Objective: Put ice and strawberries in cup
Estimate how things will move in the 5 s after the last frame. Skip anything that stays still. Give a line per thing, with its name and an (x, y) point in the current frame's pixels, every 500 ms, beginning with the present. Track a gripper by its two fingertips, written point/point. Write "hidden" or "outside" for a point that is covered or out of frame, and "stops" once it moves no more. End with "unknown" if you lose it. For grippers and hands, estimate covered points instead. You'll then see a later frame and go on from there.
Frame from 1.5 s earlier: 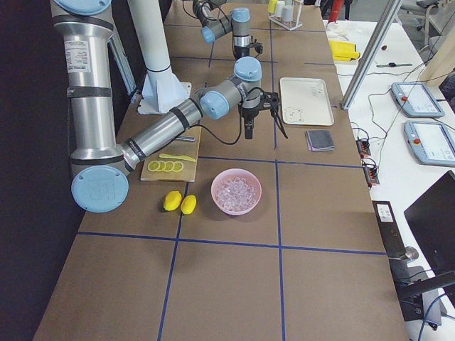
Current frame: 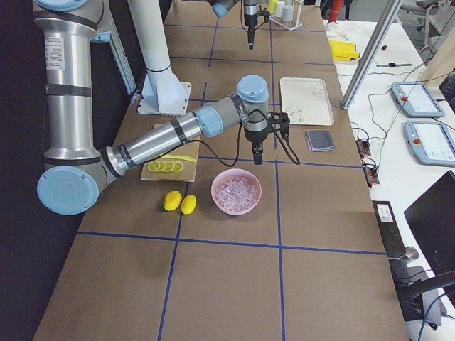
robot's left gripper: (256, 30)/(253, 36) outside outside outside outside outside outside outside outside outside outside
robot's right gripper: (260, 157)/(262, 178) (260, 187)/(264, 211) (256, 192)/(260, 215) (262, 187)/(267, 210) (264, 185)/(268, 208) (262, 181)/(267, 203) (256, 176)/(260, 198) (253, 184)/(257, 207) (252, 187)/(256, 210) (252, 189)/(256, 212) (243, 199)/(246, 223)

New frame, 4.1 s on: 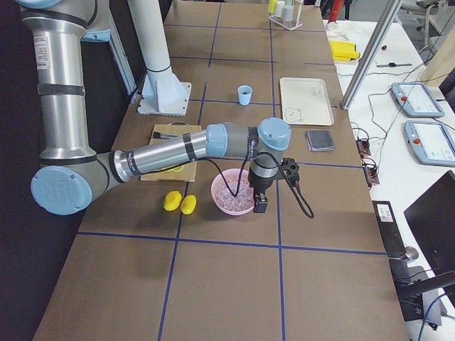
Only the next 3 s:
robot's right gripper: (252, 188)/(256, 210) (252, 190)/(256, 213) (243, 200)/(246, 223) (239, 203)/(240, 227) (241, 201)/(243, 226) (243, 199)/(245, 223) (244, 200)/(247, 224)

